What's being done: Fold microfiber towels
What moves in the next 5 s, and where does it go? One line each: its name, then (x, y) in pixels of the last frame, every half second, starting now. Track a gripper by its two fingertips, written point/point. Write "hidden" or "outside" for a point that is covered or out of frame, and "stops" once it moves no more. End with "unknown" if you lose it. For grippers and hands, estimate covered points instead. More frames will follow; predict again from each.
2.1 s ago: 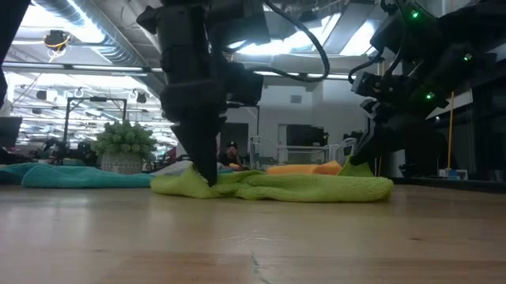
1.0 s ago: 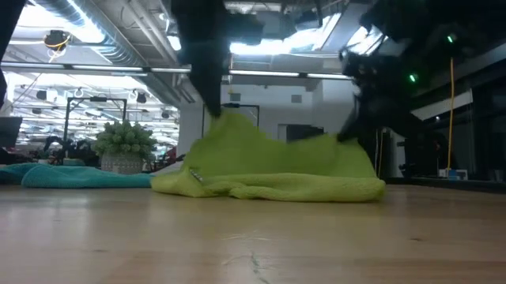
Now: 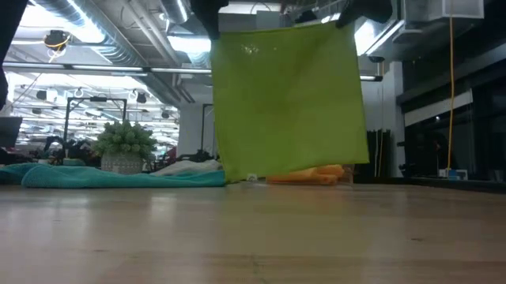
lime green microfiber towel: (288, 101) (289, 104) (290, 106) (301, 103) (329, 96) (330, 116) (325, 140) (327, 151) (327, 163) (324, 178) (324, 186)
robot's left gripper: (214, 37)/(214, 37) (213, 36)/(213, 36) (204, 21)/(204, 21) (180, 23)/(180, 23) outside (151, 18)/(151, 18) (173, 58)/(173, 58) (186, 85)/(186, 85) (200, 110)/(200, 110) (195, 137)/(195, 137) (194, 147)/(194, 147)
robot's right gripper: (337, 30)/(337, 30) (340, 53)/(340, 53) (370, 55)/(370, 55) (412, 27)/(412, 27) outside outside outside outside (452, 120)/(452, 120) (410, 135)/(409, 136) (402, 156)/(402, 156)

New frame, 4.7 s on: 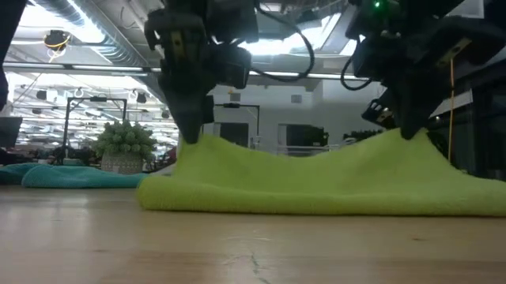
lime green microfiber towel: (324, 183) (324, 188) (324, 191) (323, 198) (323, 198) (323, 198) (323, 198) (323, 198) (323, 198) (320, 197) (317, 196)
robot's left gripper: (192, 143)/(192, 143) (198, 147)/(198, 147) (197, 151)/(196, 148) (198, 152)/(197, 146) (195, 155)/(194, 147) (195, 170)/(194, 162) (194, 179)/(194, 170) (197, 179)/(196, 172) (196, 176)/(196, 176) (205, 161)/(205, 161) (217, 162)/(217, 162)
robot's right gripper: (403, 143)/(403, 144) (397, 157)/(396, 157) (394, 157)/(391, 159) (394, 155)/(387, 161) (396, 153)/(386, 162) (387, 155)/(379, 163) (382, 156)/(375, 163) (381, 157)/(374, 164) stops

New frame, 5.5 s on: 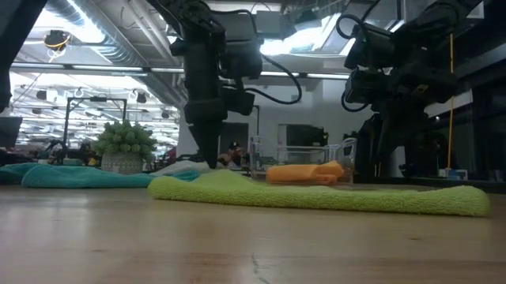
lime green microfiber towel: (315, 196) (315, 196) (308, 195) (301, 194) (297, 193) (299, 197) (305, 212) (308, 215) stops
robot's left gripper: (213, 165)/(213, 166) (215, 159)/(214, 158) (200, 193)/(197, 193) (200, 192)/(198, 196) (243, 125)/(245, 125) (200, 97)/(202, 89) (157, 64)/(156, 47) (218, 29)/outside (256, 73)/(264, 44) (313, 119)/(340, 85) (308, 158)/(330, 143)
robot's right gripper: (378, 161)/(371, 166) (378, 161)/(371, 166) (376, 159)/(370, 165) (376, 158)/(367, 163) (364, 163)/(355, 165) (364, 217)/(356, 216) (358, 205)/(340, 209) (428, 199)/(387, 196) (469, 219)/(416, 210) (471, 222)/(417, 212) (483, 224)/(407, 211)

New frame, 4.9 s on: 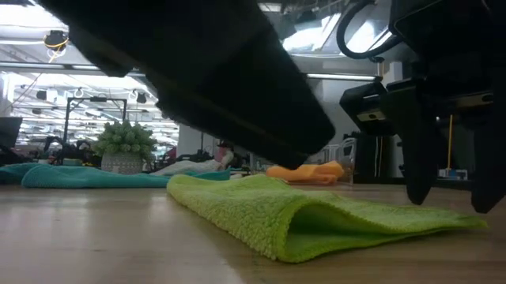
lime green microfiber towel: (308, 215) (308, 215) (308, 216) (306, 216) (304, 216) (304, 216) (304, 216) (296, 213) (278, 199) (255, 177) (235, 161)
robot's left gripper: (306, 161)/(326, 146) (298, 203)/(309, 219) (297, 201)/(307, 220) (284, 191)/(290, 206) (247, 230)/(245, 258) (254, 223)/(253, 250) (243, 266)/outside (246, 275)/outside (274, 235)/(274, 235) (289, 163)/(289, 163) (220, 106)/(220, 106)
robot's right gripper: (479, 226)/(415, 215) (504, 229)/(392, 208) outside/(399, 253) outside/(400, 256) outside/(398, 256) outside/(395, 253) outside/(389, 252) (415, 261)/(405, 257) (411, 247)/(408, 246) (362, 168)/(361, 167) (299, 130)/(299, 129)

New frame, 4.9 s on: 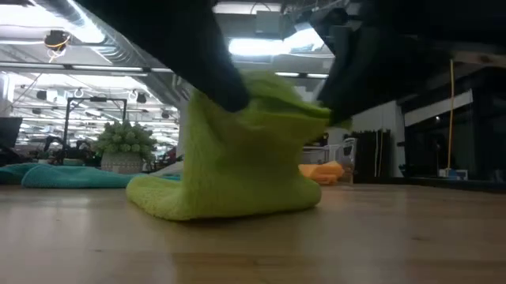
lime green microfiber towel: (237, 160) (226, 166) (216, 171) (207, 176) (209, 180) (207, 181) (209, 190) (209, 190) (209, 190) (211, 189) (216, 184)
robot's left gripper: (239, 108)/(239, 108) (179, 126)/(179, 126) (163, 133)/(163, 133) (159, 141)/(159, 141) (156, 150)/(153, 155) (143, 139)/(138, 146) (122, 115)/(119, 122) (58, 114)/(54, 120) outside outside outside
robot's right gripper: (312, 137)/(311, 136) (266, 130)/(265, 130) (242, 141)/(241, 140) (233, 153)/(233, 152) (234, 154)/(233, 152) (234, 159)/(234, 149) (252, 145)/(251, 134) (295, 147)/(274, 144) (242, 150)/(226, 140) (220, 238)/(206, 206) (219, 226)/(219, 218)

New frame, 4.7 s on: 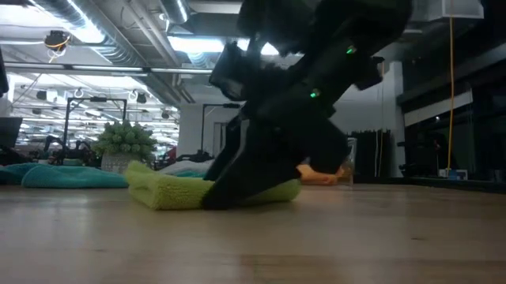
lime green microfiber towel: (212, 189) (219, 181) (249, 157) (280, 132) (299, 122) (303, 135) (300, 135) (302, 145) (304, 154) (307, 163) (307, 163)
robot's left gripper: outside outside outside (28, 93)/(24, 96) (36, 91)/(34, 93) (46, 92)/(44, 95) stops
robot's right gripper: (223, 243)/(216, 221) (220, 218)/(220, 217) (256, 102)/(256, 102) (292, 61)/(292, 61) (295, 119)/(295, 119) (298, 121)/(298, 121) (295, 116)/(295, 116) (295, 128)/(294, 128) (290, 145)/(290, 142) (296, 141)/(294, 138) (289, 145)/(288, 145)

